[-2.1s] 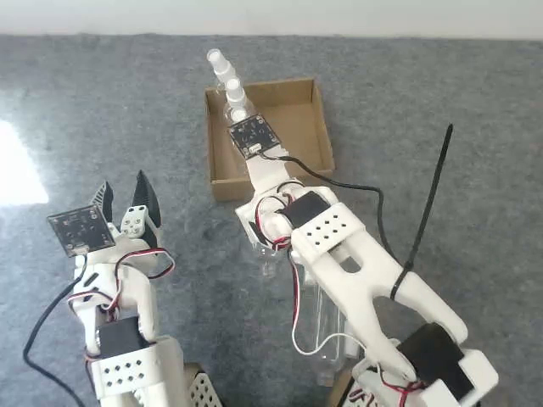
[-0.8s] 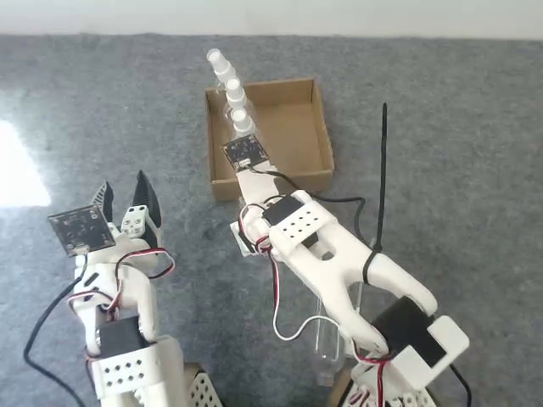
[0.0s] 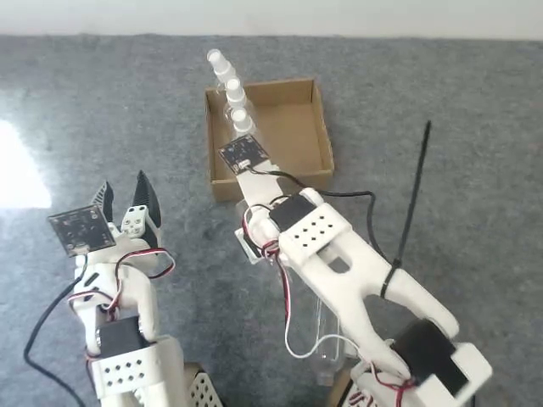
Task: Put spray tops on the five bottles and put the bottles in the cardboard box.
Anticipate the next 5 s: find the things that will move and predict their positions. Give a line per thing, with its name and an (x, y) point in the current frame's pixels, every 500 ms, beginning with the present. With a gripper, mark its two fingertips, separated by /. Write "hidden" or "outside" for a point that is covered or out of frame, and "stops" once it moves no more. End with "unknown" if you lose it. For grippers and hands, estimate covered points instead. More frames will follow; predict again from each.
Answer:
clear plastic bottle: (269, 232) (284, 239) (324, 226) (358, 222) (386, 223) (400, 225) (414, 228) (424, 232) (426, 232) (423, 234) (412, 244)
right gripper: (254, 237)/(284, 226) (269, 243)/(300, 233) (309, 223)/(341, 226) (347, 211)/(373, 231) (379, 209)/(397, 235) (398, 209)/(408, 238) (416, 212)/(416, 243) (428, 216)/(423, 248) (431, 217)/(425, 248) (428, 218)/(422, 251) (430, 218)/(425, 261)

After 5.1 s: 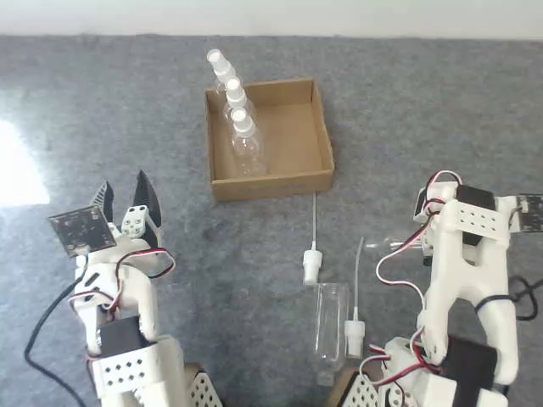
right gripper: (430, 218)/(426, 264) (431, 218)/(428, 267) (431, 217)/(433, 268) (428, 213)/(452, 256) (428, 222)/(467, 247) (423, 232)/(472, 233) (414, 240)/(454, 223) (410, 254)/(436, 220) (409, 267)/(420, 226) (405, 273)/(415, 231) (402, 273)/(415, 232)

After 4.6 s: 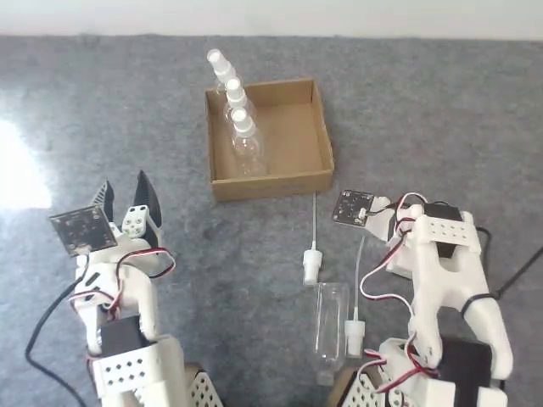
right gripper: (404, 275)/(414, 232) (402, 273)/(416, 232) (399, 270)/(418, 233) (395, 266)/(417, 233) (389, 260)/(410, 230) (389, 259)/(408, 229) (387, 255)/(406, 228) (388, 254)/(407, 228) (392, 255)/(410, 230) stops

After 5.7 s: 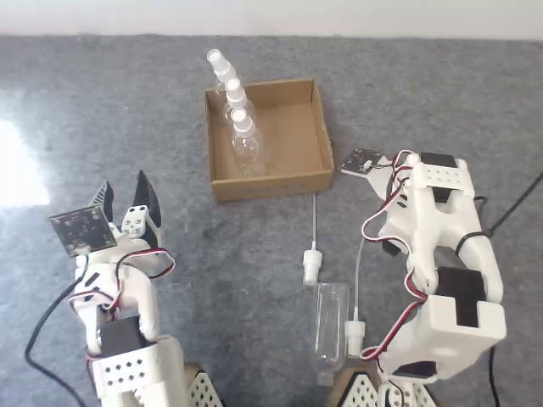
clear plastic bottle: (414, 249) (414, 249) (404, 250) (404, 250) (390, 258) (376, 265) (372, 241) (373, 212) (381, 179) (402, 178) (420, 177)
left gripper: (107, 180)/(142, 170) (107, 180)/(142, 170) (107, 180)/(142, 170) (107, 180)/(142, 170) (106, 181)/(141, 170) (107, 180)/(142, 170) (107, 180)/(142, 170) (107, 180)/(142, 170) (110, 182)/(145, 171) (138, 195)/(177, 187) (194, 219)/(240, 223)
right gripper: (394, 257)/(411, 231) (392, 260)/(409, 232) (380, 259)/(400, 232) (381, 259)/(400, 232) (371, 272)/(392, 242) (354, 260)/(384, 242) (347, 236)/(384, 223) (345, 210)/(388, 201) (356, 169)/(400, 170) (380, 165)/(424, 172) (400, 161)/(443, 170)

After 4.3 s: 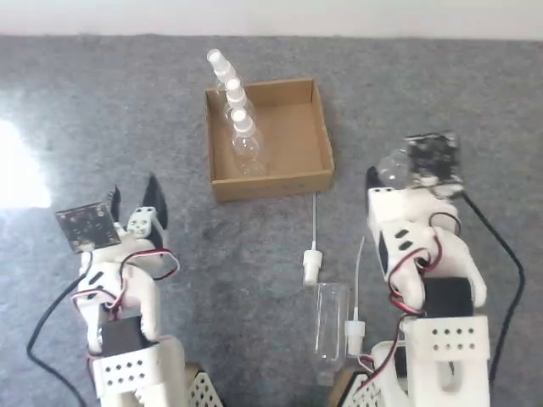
clear plastic bottle: (395, 179) (413, 178) (431, 176) (445, 178) (452, 179) stops
white spray top with tube: (313, 248) (313, 248) (313, 248) (313, 248) (313, 248) hidden hidden (300, 243) (298, 242) (278, 247) (239, 243)
left gripper: (116, 185)/(152, 173) (172, 209)/(215, 209) (227, 233)/(277, 244) (243, 242)/(288, 252) (280, 259)/(320, 276) (281, 254)/(316, 271) (282, 252)/(311, 269) (285, 255)/(297, 265) (283, 254)/(294, 265) (260, 254)/(269, 267) (207, 250)/(213, 267)
right gripper: (372, 167)/(416, 172) (392, 162)/(435, 171) (412, 158)/(455, 170) (425, 159)/(467, 168) (434, 159)/(475, 170) (434, 159)/(475, 170) (434, 159)/(475, 170) (434, 159)/(475, 170) (432, 162)/(473, 173) stops

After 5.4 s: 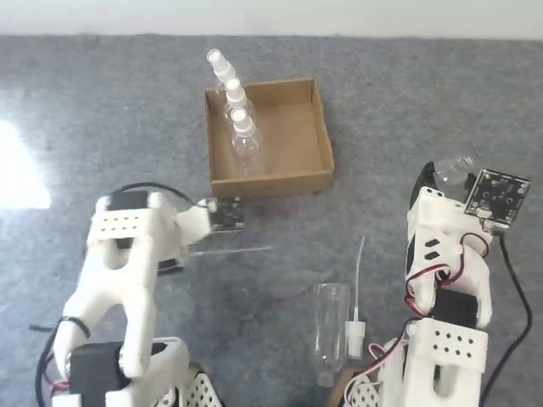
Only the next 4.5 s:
white spray top with tube: (208, 253) (182, 241) (162, 232) stops
left gripper: (174, 249)/(176, 266) (152, 235)/(153, 253) (133, 224)/(134, 245) (128, 226)/(131, 256) (118, 230)/(130, 263) (103, 241)/(133, 266) (94, 257)/(139, 260) (95, 259)/(141, 249) (107, 257)/(148, 245) (117, 256)/(152, 242)

